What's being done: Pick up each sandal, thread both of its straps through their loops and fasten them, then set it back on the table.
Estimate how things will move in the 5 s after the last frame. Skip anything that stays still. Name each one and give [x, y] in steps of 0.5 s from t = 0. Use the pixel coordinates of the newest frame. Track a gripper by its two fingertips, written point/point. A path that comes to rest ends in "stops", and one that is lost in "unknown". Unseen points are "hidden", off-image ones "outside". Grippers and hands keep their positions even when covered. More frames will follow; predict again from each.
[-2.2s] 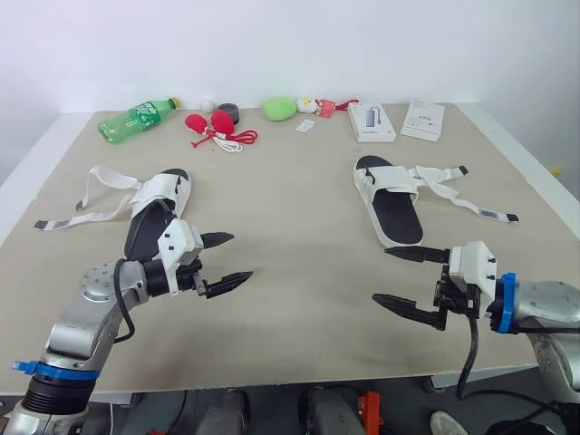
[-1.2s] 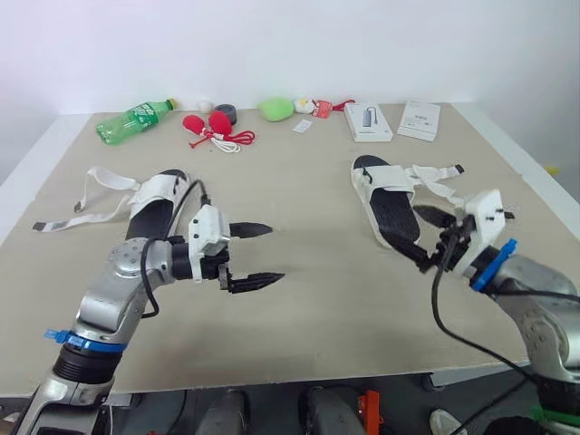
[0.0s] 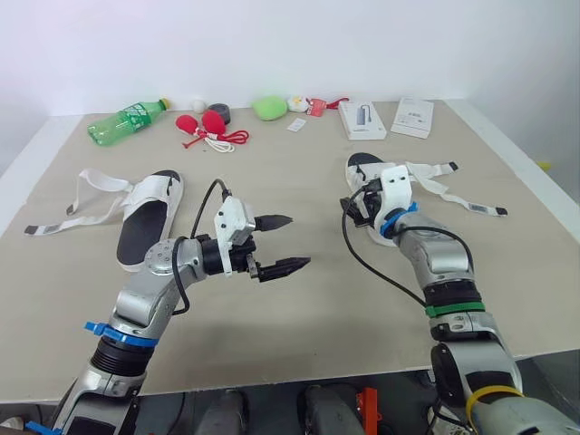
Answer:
white and black strapped sandal: [382, 196] [380, 195] [364, 222] [348, 250] [332, 277] stops
left gripper: [293, 219]/[311, 259] [287, 213]/[310, 247] [284, 220]/[302, 257] [281, 227]/[294, 267] [277, 234]/[286, 277] [278, 234]/[287, 277] [276, 250]/[281, 274] [278, 266]/[277, 270] [281, 268]/[278, 272] [276, 272]/[274, 275] [276, 275]/[274, 278]
right gripper: [378, 188]/[341, 199] [372, 182]/[349, 192] [362, 216]/[346, 228] [352, 250]/[342, 264] [342, 285]/[339, 300] [345, 265]/[347, 312] [348, 241]/[351, 269] [349, 218]/[353, 221] [339, 212]/[349, 222] [328, 204]/[342, 217] [325, 192]/[335, 202]

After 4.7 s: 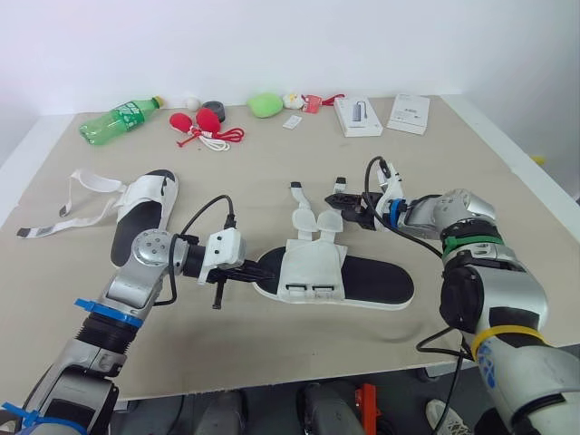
right gripper: [324, 199]/[338, 212] [325, 188]/[333, 196] [326, 176]/[329, 179] [314, 221]/[315, 219] [316, 254]/[312, 231] [319, 263]/[314, 225] [296, 264]/[297, 247] [274, 266]/[279, 270] [290, 250]/[293, 253] [304, 252]/[307, 254] [314, 265]/[317, 267]

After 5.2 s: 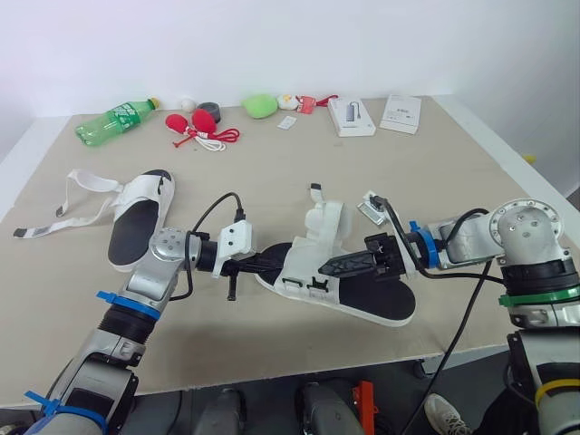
white and black strapped sandal: [333, 278] [335, 286] [336, 287] [333, 279] [329, 268] [324, 257] stops
right gripper: [318, 270]/[321, 272] [316, 280]/[319, 282] [328, 270]/[331, 272] [331, 262]/[333, 264] [329, 256]/[332, 258] [328, 249]/[331, 251] [328, 241]/[331, 243] [309, 245]/[312, 247] [311, 256]/[314, 258] [313, 252]/[316, 254] [314, 247]/[317, 249]

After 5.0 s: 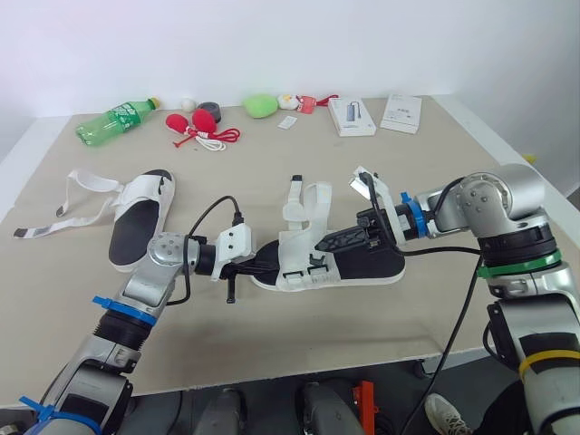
white and black strapped sandal: [324, 259] [324, 259] [325, 260] [327, 262] [327, 262] [327, 262] [328, 262] [329, 263] [328, 260] [326, 254] [324, 247]
left gripper: [279, 268]/[276, 272] [279, 268]/[276, 272] [279, 268]/[277, 272] [280, 267]/[277, 271] [280, 267]/[277, 271] [281, 267]/[278, 270] [281, 266]/[279, 270] [282, 266]/[279, 270] [281, 263]/[278, 267] [279, 254]/[276, 258] [276, 246]/[275, 250]
right gripper: [314, 247]/[317, 249] [312, 253]/[315, 255] [315, 257]/[318, 258] [316, 259]/[319, 261] [315, 261]/[318, 263] [311, 241]/[314, 242] [314, 243]/[317, 245] [318, 252]/[322, 254] [319, 262]/[323, 264] [314, 275]/[319, 277] [309, 287]/[314, 290]

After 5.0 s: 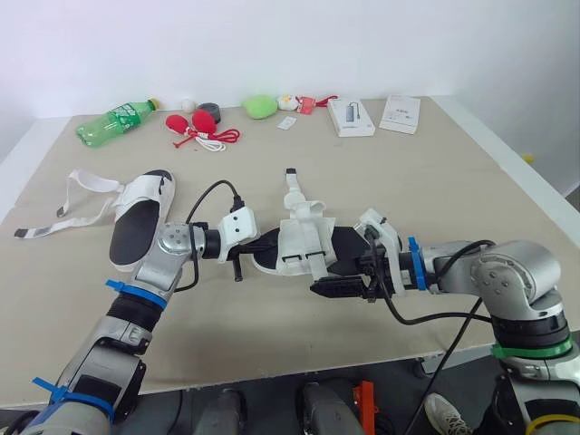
right gripper: [309, 287]/[314, 290] [314, 304]/[319, 306] [319, 320]/[323, 322] [325, 321]/[329, 331] [338, 258]/[343, 311] [338, 311]/[317, 284] [322, 294]/[308, 281] [312, 258]/[309, 254] [320, 218]/[319, 222] stops

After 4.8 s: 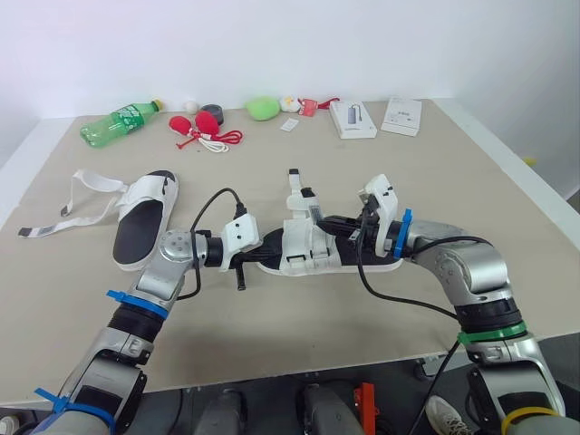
right gripper: [317, 221]/[316, 225] [316, 214]/[317, 217] [315, 206]/[317, 210] [314, 187]/[319, 190] [290, 185]/[297, 189] [287, 201]/[293, 205] [274, 188]/[279, 193] [269, 188]/[274, 190] [267, 187]/[270, 189] [271, 208]/[275, 210] [272, 225]/[276, 227]

